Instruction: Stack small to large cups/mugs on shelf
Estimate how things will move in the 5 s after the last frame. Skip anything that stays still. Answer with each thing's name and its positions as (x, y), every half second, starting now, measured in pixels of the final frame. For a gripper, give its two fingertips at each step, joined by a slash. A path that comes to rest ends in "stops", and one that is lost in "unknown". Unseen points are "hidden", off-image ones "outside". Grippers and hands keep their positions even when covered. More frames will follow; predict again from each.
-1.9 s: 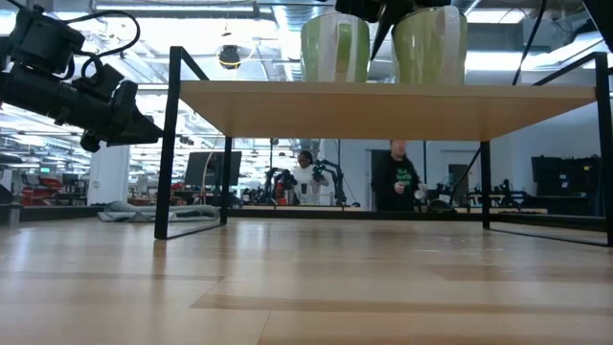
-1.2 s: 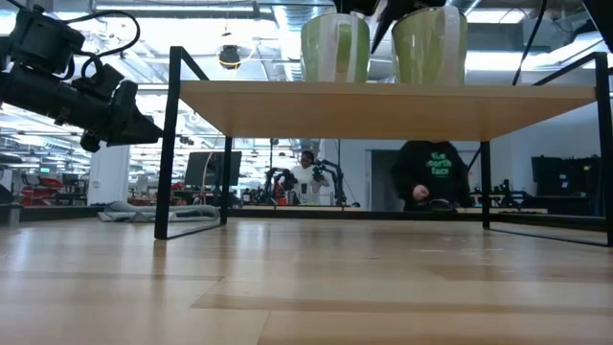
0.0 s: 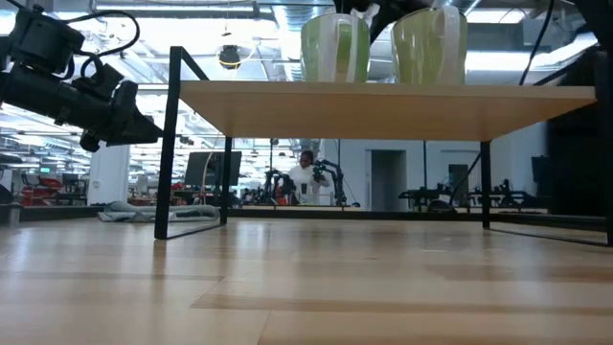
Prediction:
robot's left gripper: (156, 137)/(161, 133) (154, 136)/(160, 132) (155, 138)/(160, 133) (154, 137)/(159, 135) (156, 137)/(160, 136) (156, 136)/(161, 134) (156, 138)/(161, 134) (165, 129)/(167, 124) (166, 76)/(163, 68) (150, 14)/(141, 1) outside
robot's right gripper: (330, 50)/(355, 61) (340, 61)/(356, 61) (349, 77)/(361, 78) (333, 78)/(344, 80) (335, 54)/(345, 59) (373, 41)/(382, 47) (419, 29)/(425, 37) (434, 61)/(440, 65) (457, 62)/(466, 66) (458, 67)/(467, 71) (458, 70)/(467, 73)

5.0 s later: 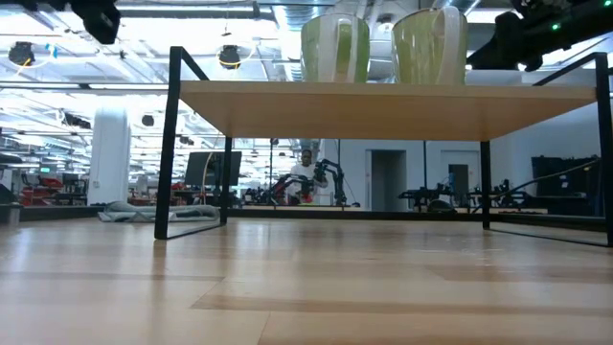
robot's left gripper: outside (102, 11)/outside (97, 30)/(91, 22) (133, 15)/(128, 8) (147, 8)/outside (114, 40)/(108, 31) (109, 53)/(102, 44) (113, 67)/(91, 41) (28, 87)/outside outside outside
robot's right gripper: (458, 70)/(467, 73) (456, 72)/(466, 76) (453, 86)/(465, 90) (453, 85)/(465, 89) (453, 86)/(465, 89) (454, 89)/(465, 92) (454, 90)/(465, 93) (454, 91)/(465, 93) (454, 90)/(465, 93) (454, 94)/(465, 96) (449, 106)/(460, 108)

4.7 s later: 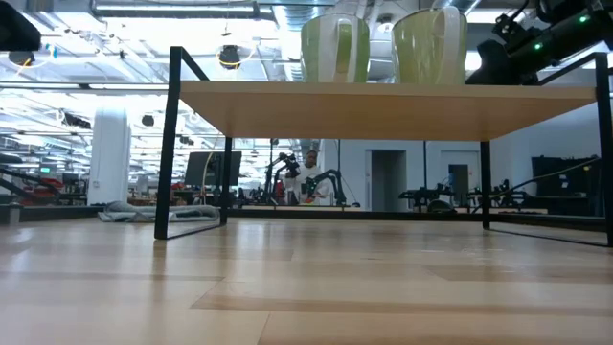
robot's right gripper: (453, 96)/(464, 99) (447, 111)/(458, 114) (442, 103)/(454, 106) (438, 101)/(449, 104) stops

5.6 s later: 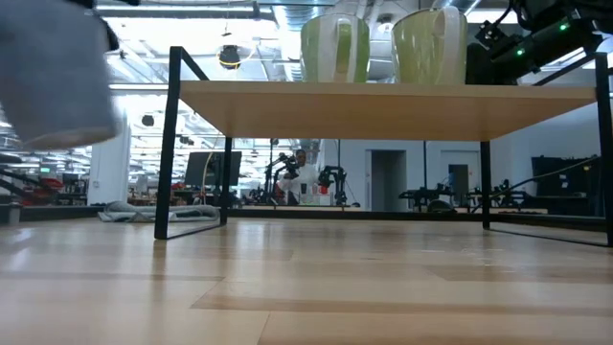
grey mug: (54, 73) (94, 43) (152, 16) (212, 4) (237, 21) (246, 45) (246, 45) (244, 44) (244, 49) (250, 53) (248, 54)
robot's left gripper: (73, 90)/(73, 90) (87, 58)/(87, 58) (165, 2)/(165, 2) (206, 3)/(206, 3) (237, 22)/(237, 22) (243, 60)/(243, 60) (241, 72)/(241, 72) (240, 71)/(240, 71) (243, 74)/(243, 74) (247, 77)/(247, 77) (243, 83)/(243, 82)
robot's right gripper: (437, 101)/(447, 104) (437, 101)/(447, 105) (437, 101)/(447, 105) (438, 104)/(448, 108) (443, 116)/(453, 120) stops

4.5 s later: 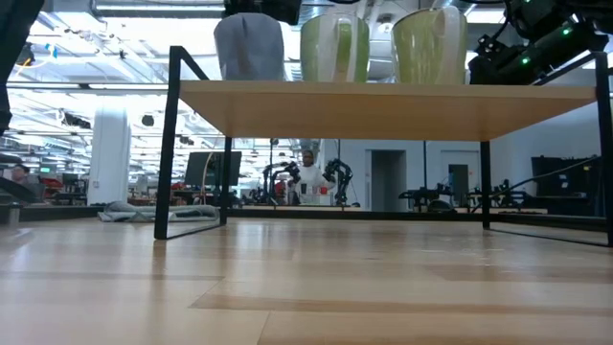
robot's left gripper: (247, 77)/(247, 77) (243, 83)/(243, 82) (245, 85)/(244, 83) (244, 84)/(244, 82) (244, 83)/(244, 80) (244, 84)/(244, 78) (238, 87)/(235, 71) (247, 77)/(244, 59) (267, 30)/(267, 12) outside outside
robot's right gripper: (444, 118)/(454, 121) (444, 118)/(454, 121) (445, 121)/(455, 124) (445, 121)/(455, 124) (445, 121)/(455, 124) (445, 121)/(455, 124) (445, 121)/(455, 124) (445, 121)/(455, 124) (446, 123)/(456, 126) (446, 116)/(456, 118) (457, 97)/(469, 98)

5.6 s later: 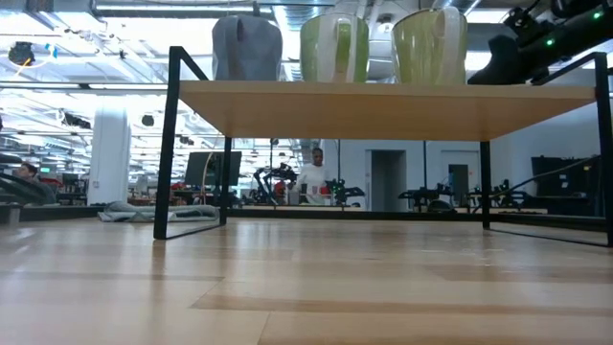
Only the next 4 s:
robot's left gripper: outside (175, 8)/(182, 1) (175, 59)/(185, 57) (145, 67)/(155, 62) (151, 94)/(161, 88) (151, 93)/(160, 88) (155, 88)/(163, 82) (157, 104)/(166, 100) (158, 108)/(167, 103)
robot's right gripper: (463, 88)/(474, 90) (457, 83)/(467, 86) (458, 78)/(469, 81) (471, 103)/(482, 107) (474, 112)/(485, 116) (474, 113)/(484, 118) (474, 113)/(484, 118) (474, 118)/(484, 123) (474, 119)/(484, 124)

